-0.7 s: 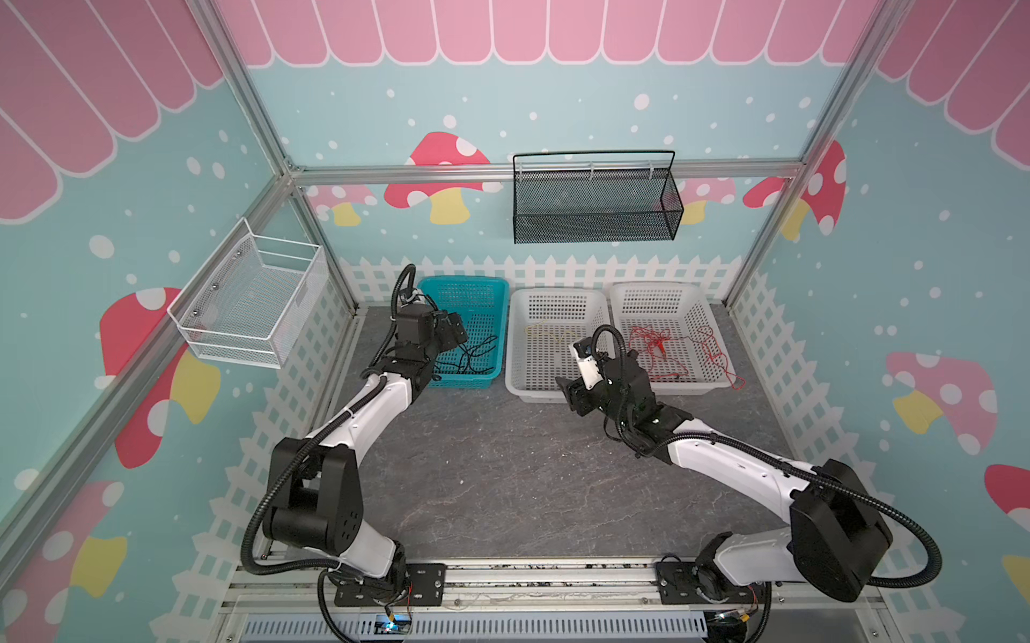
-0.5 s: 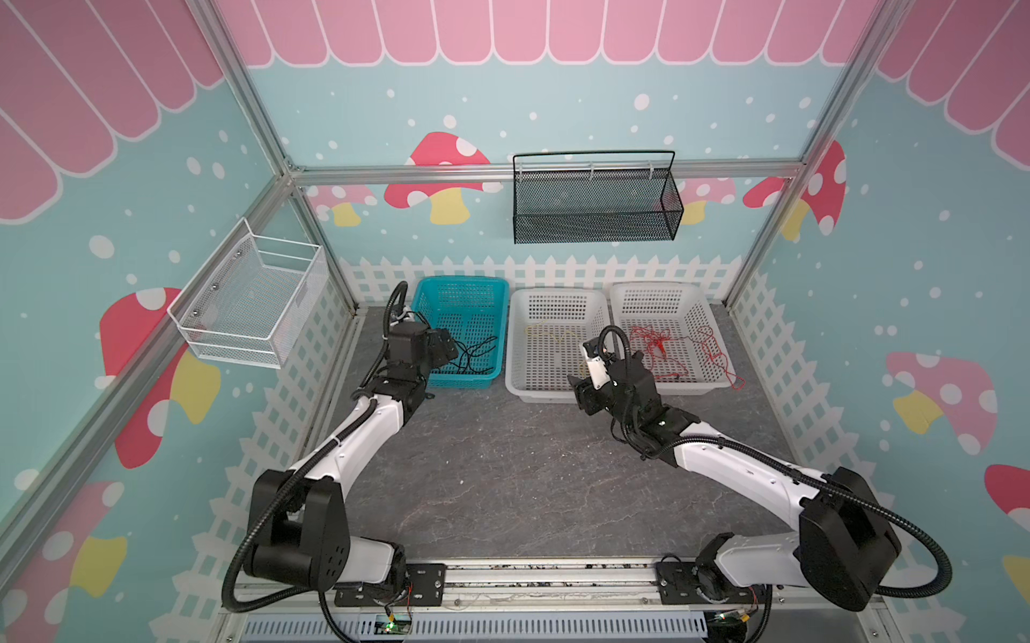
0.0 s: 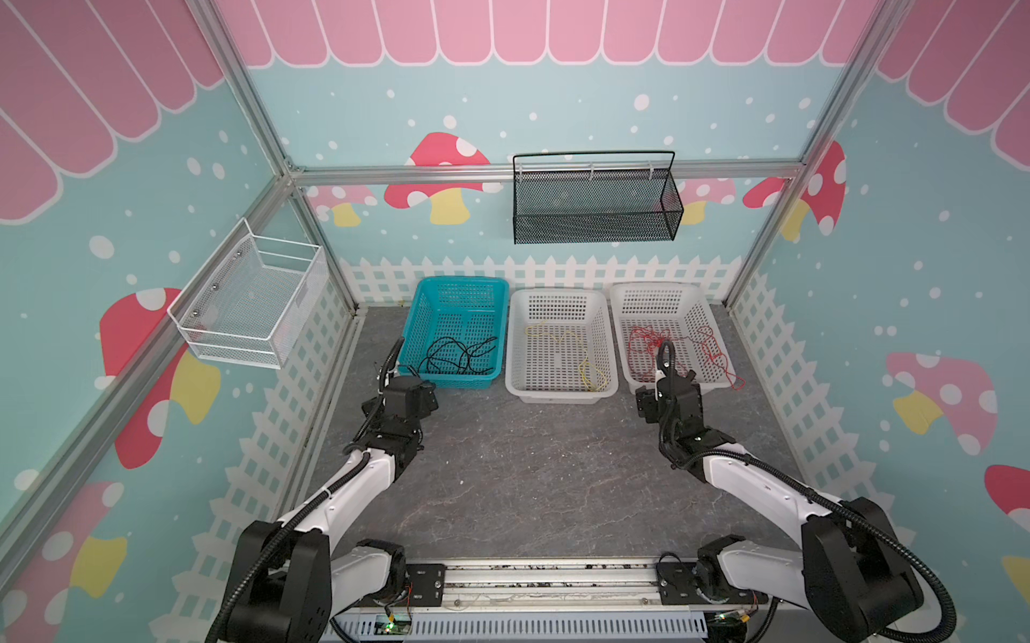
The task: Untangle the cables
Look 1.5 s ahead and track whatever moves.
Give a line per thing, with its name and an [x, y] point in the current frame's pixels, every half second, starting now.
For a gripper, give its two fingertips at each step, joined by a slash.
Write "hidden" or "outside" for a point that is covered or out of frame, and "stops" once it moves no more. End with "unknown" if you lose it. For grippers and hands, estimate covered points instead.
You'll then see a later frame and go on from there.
robot's right gripper: [645, 385]/[682, 386] [666, 386]/[706, 391] stops

